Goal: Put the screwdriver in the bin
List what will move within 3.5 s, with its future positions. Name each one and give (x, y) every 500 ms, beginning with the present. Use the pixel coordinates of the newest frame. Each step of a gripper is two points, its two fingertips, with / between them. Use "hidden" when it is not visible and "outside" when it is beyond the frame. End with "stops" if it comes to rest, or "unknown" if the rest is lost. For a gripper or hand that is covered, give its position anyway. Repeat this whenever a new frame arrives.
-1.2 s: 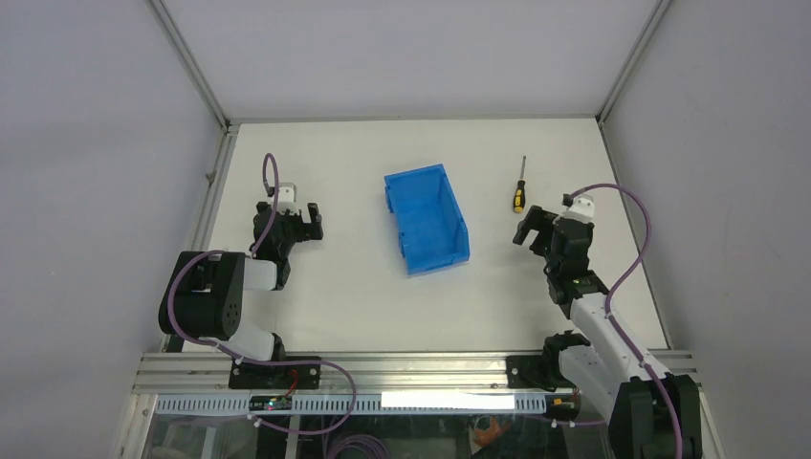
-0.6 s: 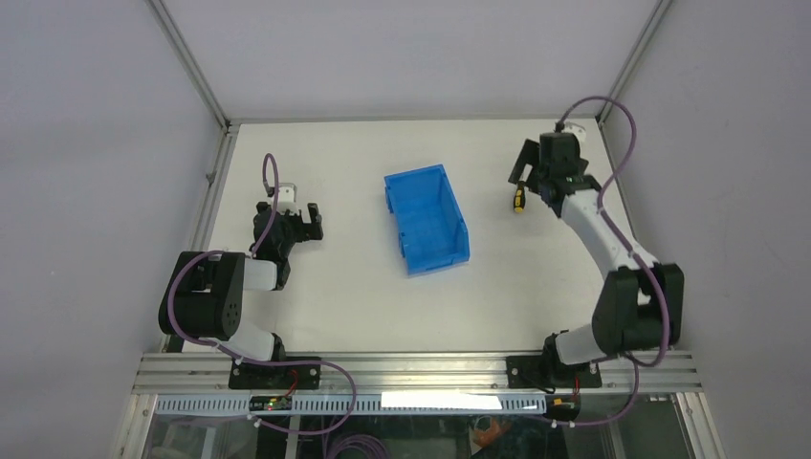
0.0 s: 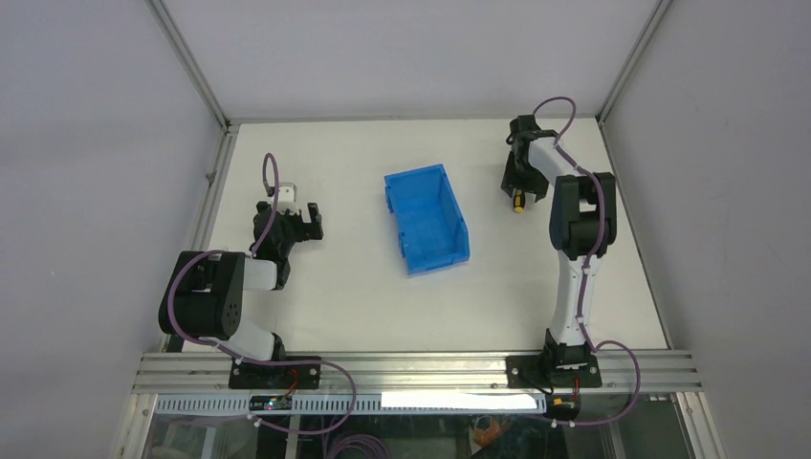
black and yellow screwdriver: (521, 185) (524, 181) (485, 172) (430, 203) (425, 221) (426, 231) stops
robot's right gripper: (514, 195)/(535, 199) (524, 196)/(529, 197) (477, 175)/(484, 174) (438, 226)/(445, 222) (432, 235)/(439, 231) (429, 244)/(441, 238) (418, 222)/(444, 212) (528, 180)/(567, 189)

